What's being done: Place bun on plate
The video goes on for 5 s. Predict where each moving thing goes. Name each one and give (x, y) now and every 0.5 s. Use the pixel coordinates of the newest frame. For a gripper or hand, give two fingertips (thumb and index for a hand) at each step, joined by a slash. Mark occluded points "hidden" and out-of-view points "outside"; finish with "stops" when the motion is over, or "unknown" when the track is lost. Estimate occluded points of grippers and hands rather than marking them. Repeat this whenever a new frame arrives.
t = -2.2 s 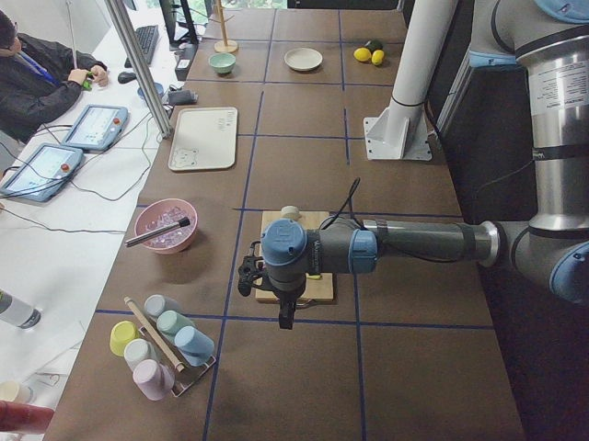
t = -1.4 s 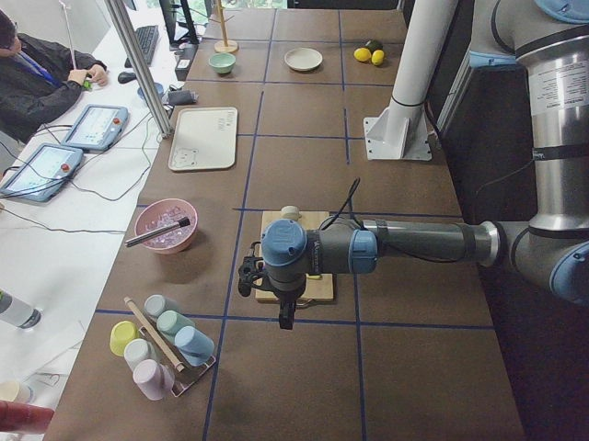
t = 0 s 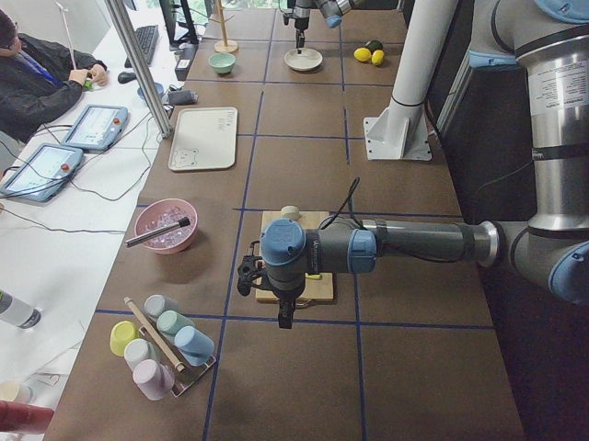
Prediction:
cream round plate: (303, 60) (303, 60) (300, 63) (292, 81) (283, 103) (278, 121) (283, 127) (288, 132) stops
robot's left gripper: (288, 321)/(293, 287) (289, 321)/(293, 288) (289, 321)/(293, 288) (289, 321)/(293, 287) (288, 320)/(293, 286) (288, 319)/(293, 286) (288, 319)/(292, 286) (287, 318)/(292, 285) (283, 314)/(289, 281) (267, 301)/(276, 269) (247, 284)/(256, 253)
robot's right gripper: (300, 53)/(298, 48) (301, 53)/(300, 52) (294, 54)/(294, 54) (276, 65)/(276, 65) (270, 87)/(270, 87) (283, 113)/(284, 113) (292, 121)/(293, 121) (285, 111)/(286, 104) (269, 76)/(268, 66) (268, 47)/(265, 38) (280, 22)/(278, 14)

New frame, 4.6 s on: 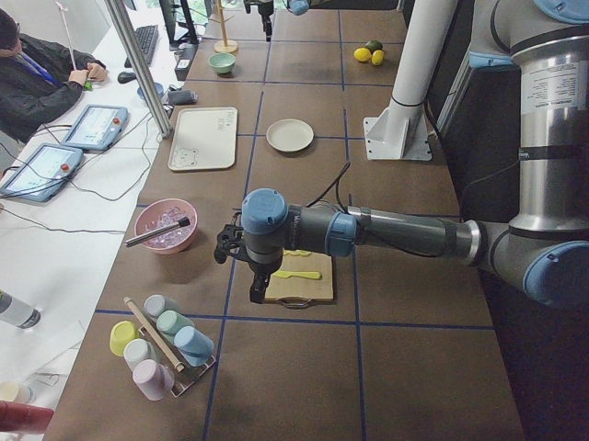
small white bun: hidden hidden hidden hidden (291, 214) (291, 214) (291, 214) (290, 212) (283, 183) (287, 163) (290, 143)
hand on the right: (89, 71)/(90, 78) (89, 71)/(90, 78) (89, 71)/(90, 78) (89, 71)/(90, 78) (86, 69)/(87, 76) (60, 55)/(56, 54) (34, 40)/(24, 31) (34, 27)/(24, 18) (35, 12)/(26, 6) stops
robot's left gripper: (262, 298)/(271, 266) (246, 279)/(256, 248) (252, 249)/(261, 222) (266, 217)/(270, 195) (280, 210)/(283, 190) (287, 218)/(289, 199) (291, 223)/(293, 207) (291, 213)/(292, 210) (284, 185)/(285, 183) (284, 145)/(284, 142) (289, 136)/(288, 133)
robot's right gripper: (269, 42)/(266, 32) (283, 19)/(281, 10) (297, 8)/outside stops

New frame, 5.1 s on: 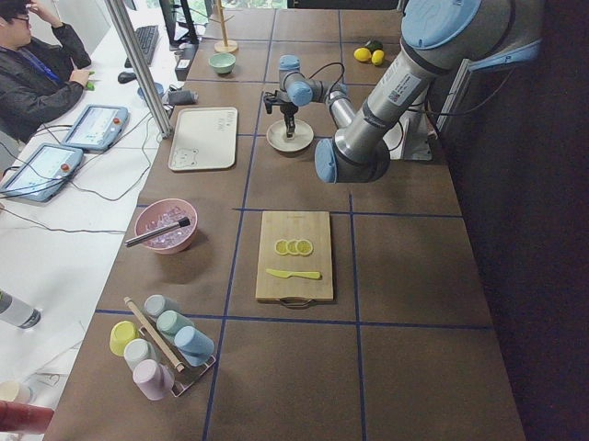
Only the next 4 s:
robot's left gripper: (291, 138)/(290, 134) (293, 140)/(291, 131) (288, 141)/(286, 128) (280, 168)/(284, 150) (261, 228)/(271, 205) (280, 310)/(286, 279) (288, 327)/(292, 294) (290, 331)/(294, 298) (292, 334)/(295, 300)

